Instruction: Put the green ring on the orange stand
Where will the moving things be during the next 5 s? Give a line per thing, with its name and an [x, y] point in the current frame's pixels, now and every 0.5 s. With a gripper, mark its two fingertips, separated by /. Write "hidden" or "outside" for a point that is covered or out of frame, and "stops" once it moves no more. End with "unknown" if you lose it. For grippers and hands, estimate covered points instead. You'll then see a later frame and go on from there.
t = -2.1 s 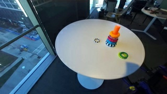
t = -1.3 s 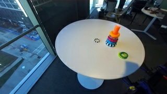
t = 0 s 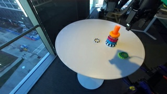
gripper: [140, 27]/[128, 30] [138, 32]/[126, 34] [138, 34]/[126, 36] [137, 40]/[126, 42] [135, 47]/[125, 49] [132, 50]/[123, 52] [130, 52]/[121, 54] [129, 53]/[120, 55] [127, 54]/[121, 55] [127, 53]/[121, 55] [127, 50]/[120, 51]

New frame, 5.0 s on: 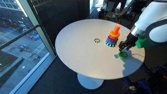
dark green ring: [123, 54] [123, 54] [123, 54] [123, 54] [123, 54] [123, 54] [123, 54] [123, 54] [123, 53] [124, 47] [124, 38]
gripper: [127, 50]/[120, 51] [129, 49]/[120, 50] [131, 50]/[121, 52] [131, 51]/[121, 53] [130, 53]/[121, 55] [129, 53]/[120, 55] [128, 53]/[119, 55] [126, 53]/[119, 55] [126, 52]/[119, 54] [127, 47]/[120, 48] [127, 39]/[120, 39]

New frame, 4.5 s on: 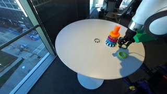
dark green ring: [124, 46] [124, 38] [123, 30] [122, 26] [120, 23] [119, 24] [119, 26] [118, 27] [117, 30] [116, 32] [116, 33]
gripper: [127, 46]/[120, 47] [127, 38]/[120, 39] [126, 30]/[119, 30] [127, 24]/[119, 23] [125, 23]/[117, 22] [122, 24]/[115, 23] [121, 26]/[114, 26] [121, 28]/[114, 27] [123, 28]/[112, 27] [127, 30]/[116, 31] [137, 32]/[125, 34]

